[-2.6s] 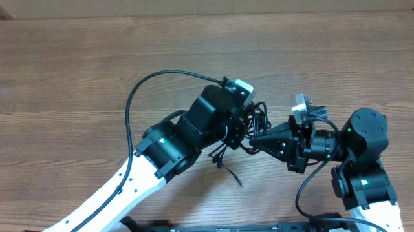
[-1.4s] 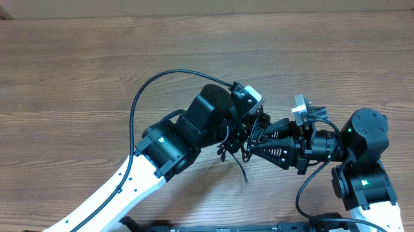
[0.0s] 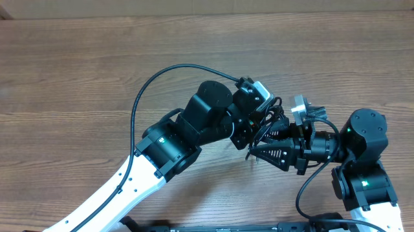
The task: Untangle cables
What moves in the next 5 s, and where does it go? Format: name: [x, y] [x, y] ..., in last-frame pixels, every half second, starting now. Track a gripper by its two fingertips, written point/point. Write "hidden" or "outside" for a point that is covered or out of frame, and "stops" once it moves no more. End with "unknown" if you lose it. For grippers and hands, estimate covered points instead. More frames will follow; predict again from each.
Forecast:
tangled black cable bundle: [264, 128] [269, 124] [268, 123] [254, 127] [242, 129] [239, 121] [237, 116] [233, 117] [230, 118] [232, 115] [240, 114]
robot's left gripper: [268, 114]/[268, 114] [275, 108]/[275, 108] [278, 106]/[278, 106] [258, 105]/[258, 105] [235, 106]/[235, 106] [233, 99]/[234, 99] [224, 93]/[225, 93] [221, 96]/[221, 96] [221, 97]/[221, 97] [221, 96]/[222, 96] [231, 89]/[231, 88]
robot's right gripper: [251, 149]/[251, 135] [251, 151]/[251, 134] [249, 149]/[249, 134] [249, 145]/[249, 145] [249, 146]/[249, 146] [249, 138]/[249, 137] [258, 123]/[267, 119] [258, 119]/[278, 116] [258, 118]/[278, 116] [255, 120]/[275, 115] [252, 125]/[272, 116]

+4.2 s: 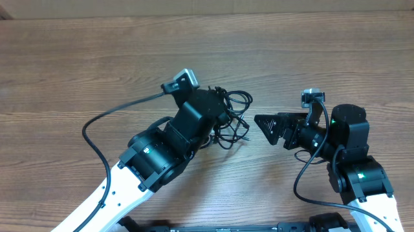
tangled black cable bundle: [228, 118] [234, 114] [245, 116] [257, 118] [267, 110] [271, 111] [273, 113] [272, 115] [272, 116] [275, 124] [272, 119]
robot's left gripper: [221, 97]/[221, 97] [223, 95]/[224, 94] [234, 90]/[234, 90] [251, 103]/[251, 103] [252, 104]/[252, 104] [254, 104]/[254, 104] [253, 104]/[253, 104] [249, 106]/[249, 106] [247, 105]/[247, 105] [246, 104]/[246, 104] [242, 101]/[242, 101]
robot's right gripper: [258, 118]/[278, 116] [253, 124]/[273, 116] [252, 124]/[271, 116] [257, 119]/[276, 117] [271, 117]/[292, 125] [282, 120]/[304, 132] [292, 123]/[317, 142] [297, 124]/[322, 145] [303, 126]/[329, 148] [317, 135]/[317, 135] [313, 124]/[313, 124]

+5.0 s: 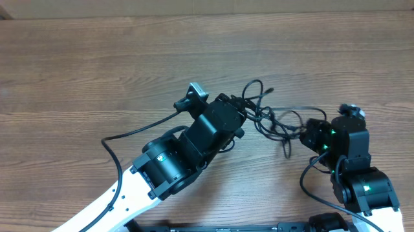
tangled black cable bundle: [272, 119] [259, 118] [243, 109] [241, 99] [257, 103] [257, 103] [237, 106] [220, 121] [219, 120] [217, 118] [222, 119]
robot's left gripper: [242, 101]/[242, 101] [239, 99]/[239, 98] [225, 86]/[225, 86] [223, 77]/[223, 77] [244, 76]/[245, 75] [242, 77]/[242, 77] [229, 76]/[229, 76] [209, 95]/[209, 95] [208, 105]/[208, 105] [223, 96]/[224, 96] [241, 102]/[241, 102]
robot's right gripper: [313, 124]/[313, 124] [289, 123]/[292, 123] [288, 132]/[292, 132] [265, 122]/[287, 118] [266, 123]/[288, 125] [289, 127]/[314, 138] [299, 128]/[326, 143] [277, 122]/[307, 129] [260, 122]/[285, 118] [254, 123]/[276, 115] [253, 125]/[273, 115]

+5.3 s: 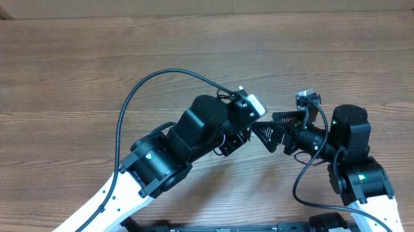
tangled black cable bundle: [230, 121] [236, 120] [239, 121] [243, 133] [238, 141] [237, 143] [243, 153] [252, 155] [260, 146] [265, 143] [268, 146]
robot's left gripper: [249, 113]/[249, 113] [249, 114]/[249, 114] [252, 122]/[252, 122] [266, 134]/[266, 135] [255, 111]/[255, 111] [266, 130]/[266, 130] [268, 141]/[268, 144] [263, 123]/[269, 164] [240, 113]/[259, 146] [245, 108]/[264, 141] [254, 121]/[265, 159]
robot's right gripper: [253, 125]/[273, 116] [254, 126]/[275, 117] [260, 123]/[286, 119] [258, 125]/[282, 118] [255, 127]/[278, 117] [251, 129]/[271, 114] [257, 124]/[259, 121] [263, 120]/[263, 120] [280, 114]/[280, 114] [276, 111]/[276, 111] [273, 112]/[273, 112]

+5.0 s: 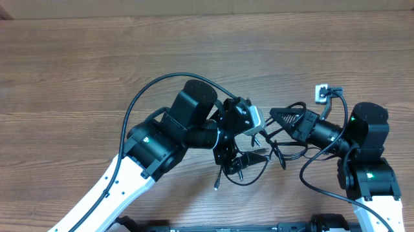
tangled black cable bundle: [268, 146] [271, 147] [269, 149] [268, 149] [268, 149] [267, 148] [256, 136] [249, 126] [250, 128] [260, 130] [271, 123]
robot's left gripper: [254, 121]/[265, 159] [262, 120]/[270, 159] [274, 124]/[276, 160] [283, 128]/[285, 144] [284, 138]/[284, 139] [287, 135]/[287, 135] [277, 117]/[277, 117] [253, 94]/[253, 94] [259, 102]/[259, 102] [280, 115]/[280, 115] [283, 123]/[283, 123]
robot's right gripper: [273, 112]/[273, 112] [268, 115]/[268, 115] [268, 115]/[268, 115] [268, 115]/[268, 115] [268, 115]/[268, 115] [267, 116]/[268, 115] [264, 115]/[268, 115] [263, 114]/[273, 115] [263, 114]/[273, 115] [263, 114]/[275, 116] [265, 114]/[280, 119]

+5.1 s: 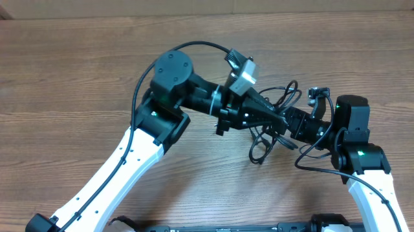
tangled black cable bundle: [273, 121] [245, 121] [238, 116] [262, 124] [259, 116] [246, 118] [235, 117] [237, 110] [241, 113] [241, 114] [239, 119]
robot's left gripper: [281, 122]/[281, 122] [253, 95]/[253, 95] [250, 88]/[250, 88] [273, 103]/[273, 103] [262, 102]/[262, 102] [251, 90]/[251, 90] [240, 74]/[240, 73] [244, 61]/[244, 61] [247, 65]/[247, 65] [249, 71]/[249, 71] [246, 94]/[246, 94]
robot's right gripper: [266, 114]/[282, 120] [265, 109]/[281, 112] [258, 102]/[267, 96] [253, 94]/[268, 92] [274, 105]/[297, 120] [276, 109]/[297, 125] [270, 108]/[291, 116] [263, 120]/[284, 112] [260, 127]/[278, 115] [262, 125]/[282, 115] [264, 117]/[285, 111]

